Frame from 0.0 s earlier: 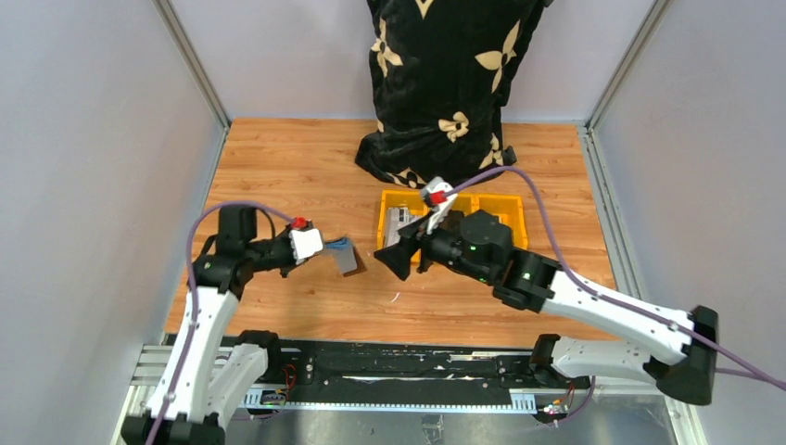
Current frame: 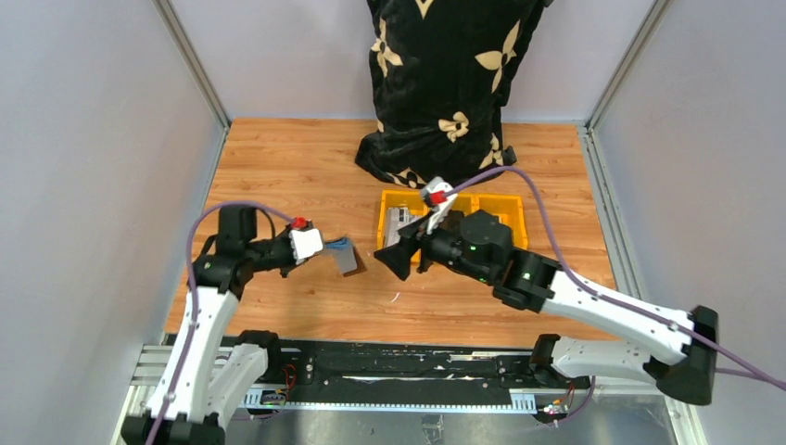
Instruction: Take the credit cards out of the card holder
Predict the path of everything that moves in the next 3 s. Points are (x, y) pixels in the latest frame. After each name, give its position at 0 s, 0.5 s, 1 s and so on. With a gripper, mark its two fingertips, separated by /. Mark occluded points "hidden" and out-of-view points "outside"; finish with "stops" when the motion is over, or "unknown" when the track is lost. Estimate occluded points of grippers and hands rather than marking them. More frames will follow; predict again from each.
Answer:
brown card holder: (346, 256) (347, 262) (347, 268) stops
robot's left gripper: (320, 250)/(321, 252) (316, 238)/(324, 273) (281, 219)/(308, 241) (274, 229)/(305, 236) (270, 217)/(302, 221) (269, 206)/(303, 208) (270, 209)/(303, 211)
robot's right gripper: (375, 252)/(396, 231) (437, 232)/(467, 221) (515, 223)/(551, 231) (563, 233)/(594, 252) (546, 231)/(576, 243) (531, 223)/(564, 230) (528, 222)/(562, 227)

